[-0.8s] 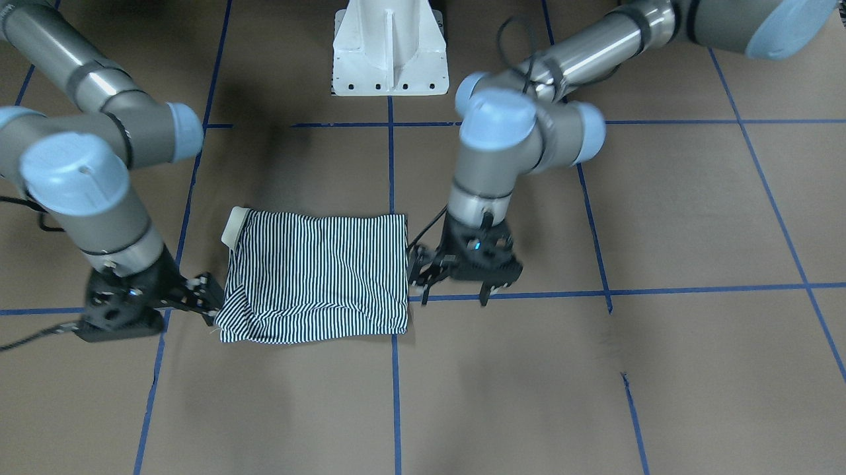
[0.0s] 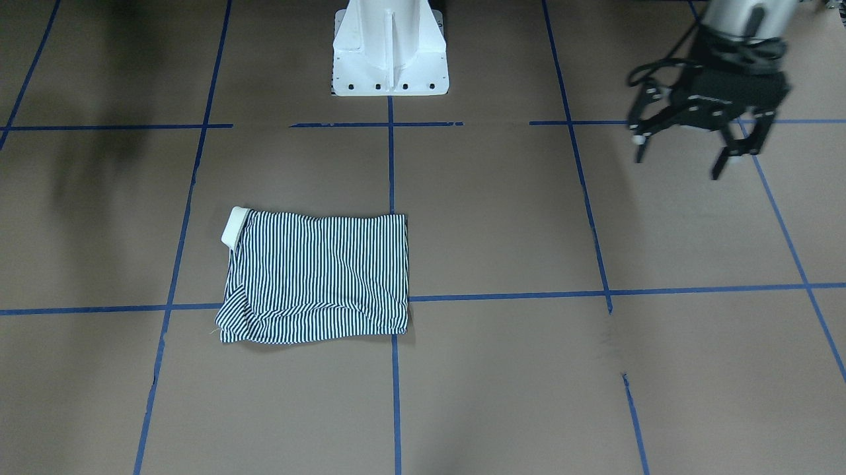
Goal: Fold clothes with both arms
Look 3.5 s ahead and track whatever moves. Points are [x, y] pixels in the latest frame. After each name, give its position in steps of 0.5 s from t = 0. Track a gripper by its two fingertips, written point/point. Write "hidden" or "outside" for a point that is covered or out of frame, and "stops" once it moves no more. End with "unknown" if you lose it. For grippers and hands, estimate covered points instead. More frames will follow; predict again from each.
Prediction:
robot's left gripper: [704, 178]/[636, 163] [813, 165]/[745, 156] outside/[840, 155] outside/[845, 134] outside outside stops

